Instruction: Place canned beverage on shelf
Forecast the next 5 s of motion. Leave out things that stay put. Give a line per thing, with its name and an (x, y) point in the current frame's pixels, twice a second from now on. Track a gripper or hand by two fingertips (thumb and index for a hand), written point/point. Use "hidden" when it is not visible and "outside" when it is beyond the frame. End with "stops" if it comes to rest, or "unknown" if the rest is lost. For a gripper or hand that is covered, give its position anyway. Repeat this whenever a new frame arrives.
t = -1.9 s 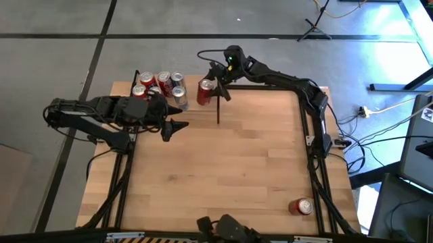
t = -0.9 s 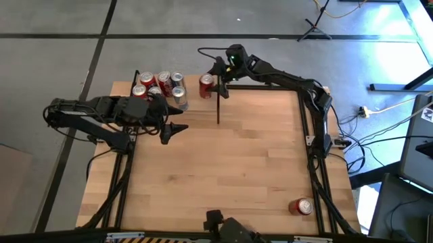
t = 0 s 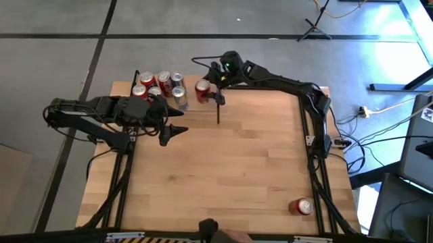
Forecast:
red soda can: (300, 207) (300, 207) (300, 207) (300, 207) (300, 207) (300, 207) (300, 207) (300, 207) (299, 205) (297, 203) (289, 193)
human hand: (225, 238)/(221, 230) (230, 239)/(228, 233) (238, 242)/(239, 239) outside outside outside outside outside outside outside outside
robot's left gripper: (184, 114)/(188, 128) (185, 114)/(189, 128) (185, 114)/(188, 128) (193, 112)/(198, 127) (215, 134)/(219, 149) (218, 158)/(223, 171) (219, 160)/(224, 174) (219, 160)/(224, 174) (219, 160)/(224, 174) (219, 161)/(224, 174) (217, 157)/(222, 171)
robot's right gripper: (202, 95)/(201, 82) (202, 94)/(202, 77) (219, 98)/(218, 83) (251, 137)/(248, 120) (283, 164)/(279, 147) (296, 189)/(290, 173) (309, 207)/(306, 188) (307, 213)/(311, 195) (301, 212)/(307, 195) (301, 211)/(307, 196) (293, 201)/(295, 188)

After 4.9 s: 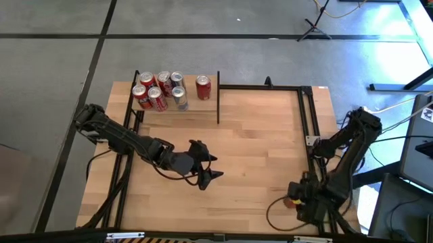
red soda can: (295, 201) (266, 170) (236, 152) (234, 153) (232, 153) (231, 154) stops
robot's left gripper: (218, 160)/(224, 173) (202, 145)/(208, 159) (204, 142)/(208, 155) (209, 144)/(213, 157) (211, 144)/(215, 157) (211, 144)/(215, 157) (210, 145)/(215, 157) (210, 144)/(215, 157) (213, 147)/(217, 160) (218, 148)/(222, 160) (219, 148)/(223, 161)
robot's right gripper: (296, 206)/(299, 193) (266, 170)/(267, 157) (241, 155)/(243, 144) (237, 158)/(238, 145) (237, 157)/(237, 144) (240, 155)/(240, 143) (237, 156)/(237, 144) (233, 160)/(233, 149) (232, 157)/(232, 146) (231, 159)/(230, 145) (224, 160)/(224, 146)

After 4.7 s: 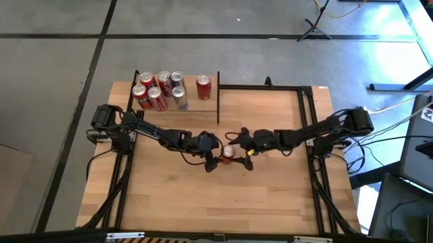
red soda can: (228, 155) (228, 155) (219, 142) (206, 105) (204, 101) stops
robot's left gripper: (219, 148)/(223, 161) (218, 149)/(222, 162) (198, 145)/(200, 158) (185, 133)/(186, 147) (184, 132)/(185, 145) (184, 129)/(186, 143) (184, 129)/(186, 143) (187, 123)/(190, 135) (192, 134)/(192, 135) (189, 123)/(189, 123) (191, 130)/(191, 130)
robot's right gripper: (228, 159)/(228, 145) (223, 159)/(223, 146) (215, 148)/(214, 136) (201, 109)/(203, 97) (198, 102)/(200, 91) (198, 101)/(202, 86) (200, 100)/(203, 86) (218, 95)/(221, 82) (229, 118)/(229, 117) (254, 127)/(255, 126) (264, 131)/(264, 129)

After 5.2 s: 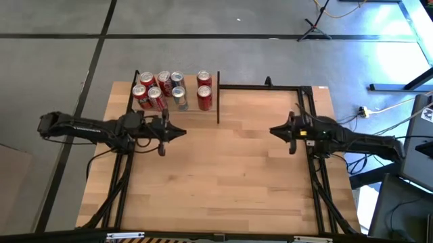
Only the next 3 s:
robot's left gripper: (188, 132)/(188, 133) (177, 133)/(177, 133) (170, 133)/(170, 134) (172, 137)/(172, 137) stops

